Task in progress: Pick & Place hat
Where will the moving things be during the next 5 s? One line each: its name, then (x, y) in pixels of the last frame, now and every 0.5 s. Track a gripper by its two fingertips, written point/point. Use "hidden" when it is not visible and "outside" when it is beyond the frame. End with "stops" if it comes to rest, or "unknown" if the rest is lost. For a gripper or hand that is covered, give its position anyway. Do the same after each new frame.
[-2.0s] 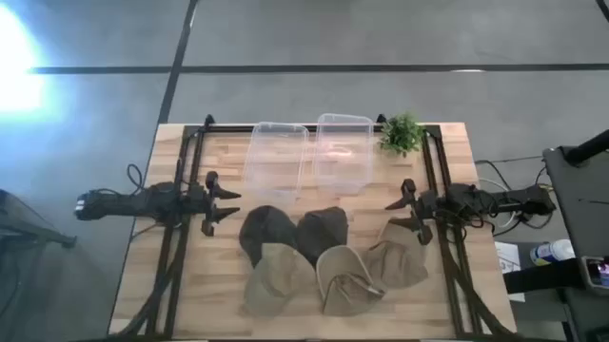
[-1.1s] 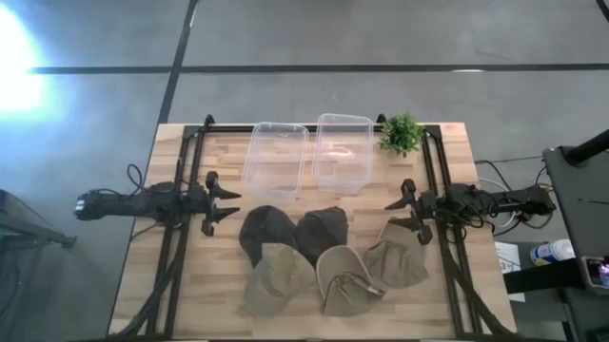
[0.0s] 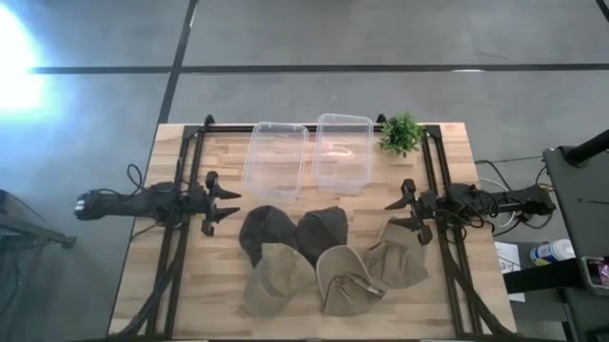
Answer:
tan cap: (396, 254) (396, 254) (396, 254) (396, 254) (396, 254) (396, 254) (395, 255) (384, 247) (366, 148) (352, 113) (344, 160)
robot's right gripper: (388, 221)/(385, 210) (387, 220)/(385, 209) (390, 195)/(386, 195) (393, 182)/(389, 181) (381, 219)/(383, 212) (387, 233)/(383, 221) (390, 239)/(382, 229) (390, 230)/(390, 230) (361, 158)/(361, 158) (363, 122)/(363, 122) (344, 157)/(348, 154)

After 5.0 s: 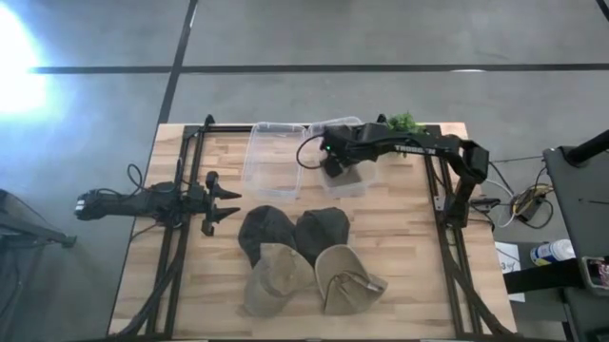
tan cap: (347, 281) (347, 281) (347, 281) (347, 281) (348, 284) (343, 156) (339, 140) (334, 163) stops
robot's left gripper: (241, 198)/(240, 209) (241, 198)/(240, 209) (241, 198)/(240, 209) (241, 198)/(240, 208) (241, 198)/(240, 209) (241, 198)/(240, 208) (241, 198)/(240, 208) (242, 200)/(240, 206) (242, 201)/(239, 200) (239, 208)/(235, 204) (234, 255)/(234, 257)
robot's right gripper: (344, 157)/(348, 154) (350, 164)/(358, 156) (361, 246)/(366, 237) (352, 261)/(357, 253) (351, 263)/(351, 263) (369, 152)/(369, 152) (359, 143)/(359, 143) (348, 169)/(351, 170) (345, 145)/(351, 143) (340, 163)/(347, 158) (334, 187)/(340, 182)

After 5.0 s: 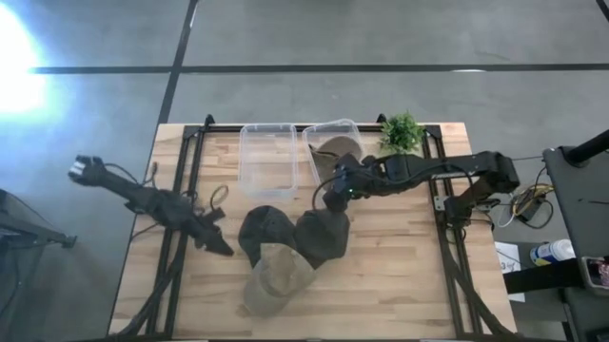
tan cap: (278, 279) (278, 279) (282, 280) (284, 281) (286, 281) (296, 288) (305, 294) (303, 267) (305, 204) (321, 140) (333, 156)
black cap: (267, 242) (267, 242) (267, 242) (270, 241) (276, 239) (279, 240) stops
robot's left gripper: (234, 255)/(234, 257) (242, 269)/(243, 273) (255, 276)/(257, 283) (259, 280)/(260, 286) (274, 275)/(274, 282) (289, 287)/(288, 295) (303, 296)/(303, 301) (308, 297)/(308, 297) (296, 199)/(296, 199) (327, 154)/(327, 154) (332, 174)/(333, 175)
robot's right gripper: (334, 187)/(340, 182) (323, 216)/(327, 210) (318, 229)/(322, 223) (321, 255)/(324, 249) (316, 267)/(318, 261) (309, 276)/(311, 271) (306, 276)/(307, 270) (324, 261)/(324, 256) (359, 201)/(361, 195) (369, 192)/(372, 186) (368, 196)/(372, 191)

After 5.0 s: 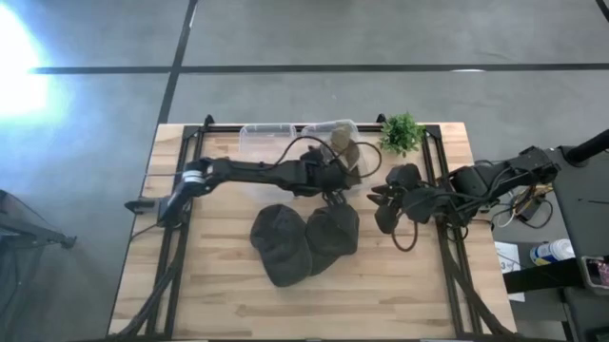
black cap: (281, 244) (281, 244) (281, 244) (281, 244) (282, 246) (283, 251) (285, 254) (287, 256) (289, 259) (286, 236) (288, 171)
robot's left gripper: (332, 174)/(333, 175) (328, 180)/(329, 182) (328, 172)/(329, 173) (320, 183)/(327, 195) (284, 250)/(287, 265) (265, 249)/(271, 260) (271, 259)/(278, 270) (289, 273)/(295, 284) (295, 272)/(301, 282) (286, 243)/(294, 256) (248, 205)/(255, 219)
robot's right gripper: (368, 196)/(372, 191) (369, 199)/(372, 194) (368, 199)/(371, 194) (365, 210)/(369, 206) (334, 263)/(336, 260) (311, 283)/(314, 279) (302, 282)/(306, 278) (297, 269)/(302, 265) (300, 271)/(301, 269) (307, 246)/(307, 246) (307, 177)/(307, 177)

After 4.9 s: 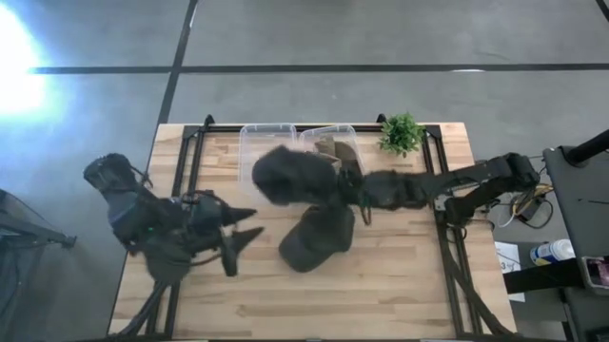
black cap: (290, 176) (279, 154) (276, 159) (274, 165) stops
black cap: (318, 237) (318, 237) (317, 237) (317, 237) (317, 237) (315, 241) (309, 250) (301, 248) (292, 211) (264, 136) (307, 158)
robot's left gripper: (256, 211)/(263, 225) (244, 201)/(252, 215) (244, 202)/(251, 217) (248, 214)/(255, 229) (270, 263)/(275, 269) (275, 272)/(282, 273) (285, 260)/(292, 259) (288, 261)/(291, 262) (278, 238)/(278, 238) (246, 151)/(246, 151) (301, 175)/(301, 175)
robot's right gripper: (309, 188)/(309, 188) (284, 157)/(284, 157) (270, 174)/(273, 171) (279, 191)/(282, 180) (322, 237)/(324, 228) (323, 244)/(327, 239) (317, 258)/(320, 253) (303, 266)/(305, 261) (320, 252)/(320, 245) (338, 225)/(339, 218) (336, 231)/(337, 225)

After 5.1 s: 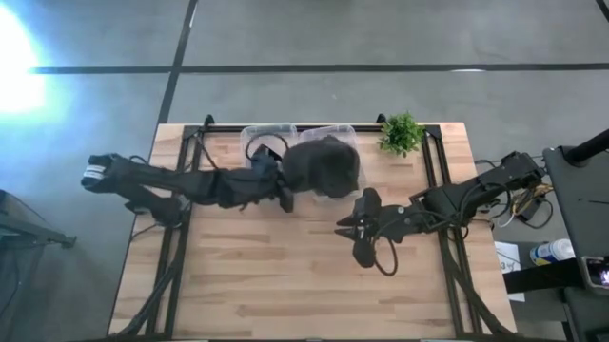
black cap: (272, 168) (272, 169) (267, 175) (262, 185) (264, 185) stops
black cap: (320, 167) (279, 139) (266, 161) (263, 174) (265, 177) (267, 180) stops
clear plastic bin: (271, 162) (271, 162) (267, 168) (263, 177) (265, 178) stops
robot's left gripper: (303, 174)/(303, 174) (249, 136)/(249, 136) (265, 161)/(265, 161) (277, 184)/(277, 184) (270, 163)/(277, 165) (259, 175)/(261, 183) (258, 223)/(250, 233) (240, 217)/(231, 226) (242, 208)/(235, 216) (244, 206)/(237, 214) (230, 208)/(223, 216)
robot's right gripper: (336, 231)/(338, 225) (337, 231)/(338, 226) (336, 224)/(338, 219) (337, 224)/(338, 219) (337, 224)/(339, 219) (357, 207)/(359, 202) (389, 190)/(390, 187) (394, 195)/(394, 192) (392, 204)/(391, 202) (385, 211)/(385, 209) (384, 213)/(384, 210)

